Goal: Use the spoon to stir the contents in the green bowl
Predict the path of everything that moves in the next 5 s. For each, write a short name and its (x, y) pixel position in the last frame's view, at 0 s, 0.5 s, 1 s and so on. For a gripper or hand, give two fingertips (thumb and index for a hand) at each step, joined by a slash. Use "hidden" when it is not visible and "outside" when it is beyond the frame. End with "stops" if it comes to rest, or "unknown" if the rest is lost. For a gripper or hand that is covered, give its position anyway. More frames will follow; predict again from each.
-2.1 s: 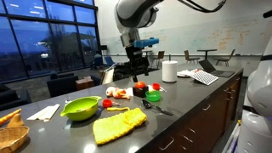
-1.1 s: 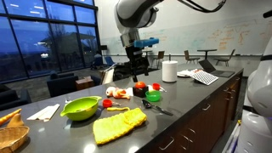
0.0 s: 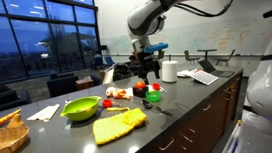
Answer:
wooden drawer: (227, 88) (227, 88) (227, 88) (227, 88) (227, 89) (232, 90) (238, 92) (233, 91) (230, 90) (227, 89) (227, 89)
wooden cutlery drawer: (203, 108) (203, 108) (203, 108) (203, 108) (203, 108) (203, 108) (203, 108) (203, 108) (203, 108) (204, 109) (210, 113)
human hand: outside outside outside outside (237, 87)/(236, 88) (231, 88)/(232, 91) outside (238, 89)/(239, 92) (233, 91)/(235, 93) (230, 101)/(232, 103) (227, 108)/(228, 111)
gripper: (157, 79)/(148, 85) (160, 78)/(150, 84) (160, 79)/(150, 84) (155, 85)/(145, 91) (153, 89)/(144, 94) (153, 89)/(144, 94) (154, 89)/(144, 94) (156, 90)/(147, 94) (163, 95)/(155, 99) (163, 96)/(156, 100) (163, 100)/(156, 104)

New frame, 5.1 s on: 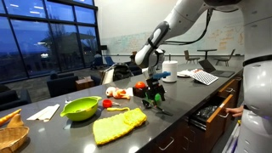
black serving spoon: (156, 107) (156, 107) (156, 107) (156, 107) (156, 107) (157, 107) (157, 107) (156, 106) (153, 105) (155, 99) (162, 89)
wooden cutlery drawer: (212, 114) (215, 115) (218, 116) (218, 116) (215, 115) (211, 113) (216, 115) (218, 116) (218, 116) (210, 112) (204, 109)
human hand: (226, 110)/(227, 113) (230, 111)/(232, 114) (234, 112)/(236, 116) (235, 113)/(237, 117) (230, 111)/(231, 115) (225, 109)/(226, 112) (224, 110)/(218, 110) (228, 109)/(222, 108) (235, 107)/(235, 109) (227, 105)/(225, 107) outside
gripper: (163, 102)/(156, 106) (164, 107)/(157, 111) (165, 109)/(158, 113) (165, 110)/(158, 113) (165, 110)/(158, 113) (165, 110)/(162, 111) (164, 110)/(162, 111) (162, 110)/(160, 112) (160, 110)/(158, 112) (164, 102)/(162, 104) (170, 89)/(168, 91)

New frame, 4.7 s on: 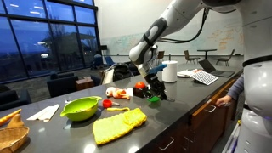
black serving spoon: (157, 96) (165, 86) (167, 85) (164, 88) (160, 91) (158, 91) (156, 91) (155, 91) (157, 90) stops
gripper: (165, 98)/(164, 100) (173, 85)/(171, 87) (176, 83)/(174, 85) (172, 86)/(171, 88) (169, 89)/(168, 91) (166, 90)/(165, 92) (163, 90)/(161, 91) (161, 89)/(160, 90) (165, 87)/(164, 89) stops

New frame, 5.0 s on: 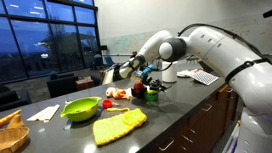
black serving spoon: (158, 90) (155, 90) (153, 90) (150, 88) (146, 91) (142, 97) (137, 103) (137, 105) stops
gripper: (166, 88)/(164, 90) (162, 88)/(161, 90) (160, 89)/(159, 90) (158, 86)/(157, 88) (155, 82)/(153, 83) (146, 88)/(145, 90) (143, 102)/(141, 104) (146, 107)/(144, 110) (148, 100)/(142, 105) (146, 95)/(136, 99) (147, 93)/(135, 98)

